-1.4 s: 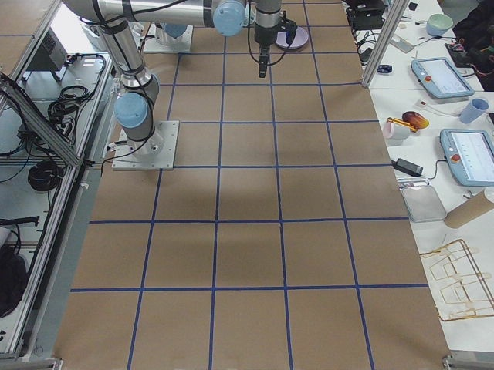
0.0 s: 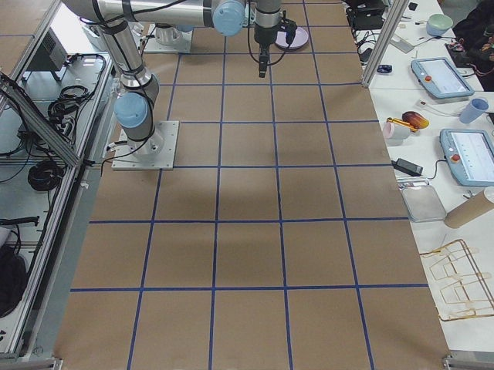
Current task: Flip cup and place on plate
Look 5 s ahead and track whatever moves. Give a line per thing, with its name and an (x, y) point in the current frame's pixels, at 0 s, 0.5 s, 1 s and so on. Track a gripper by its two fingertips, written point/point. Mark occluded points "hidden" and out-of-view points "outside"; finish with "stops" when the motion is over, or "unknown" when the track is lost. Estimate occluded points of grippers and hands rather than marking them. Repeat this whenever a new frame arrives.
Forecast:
robot's left gripper: outside outside (231, 2)/outside (231, 5)/(234, 2) (231, 8)/(235, 3) (233, 9)/(235, 7) (235, 5)/(236, 4) outside outside outside outside

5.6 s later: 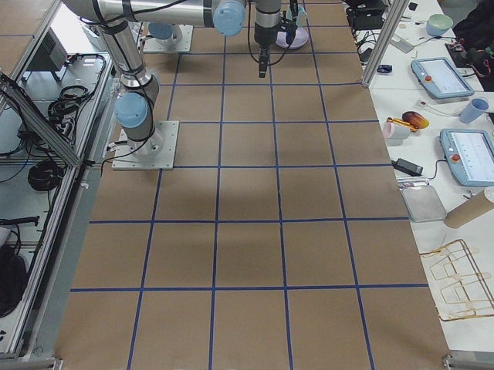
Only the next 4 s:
light teal cup: (296, 14) (294, 19) (292, 25) stops
robot's left gripper: (280, 16)/(281, 17) (278, 22)/(278, 23) (277, 24)/(277, 26) (275, 17)/(278, 26) (275, 5)/(278, 15) outside outside outside outside

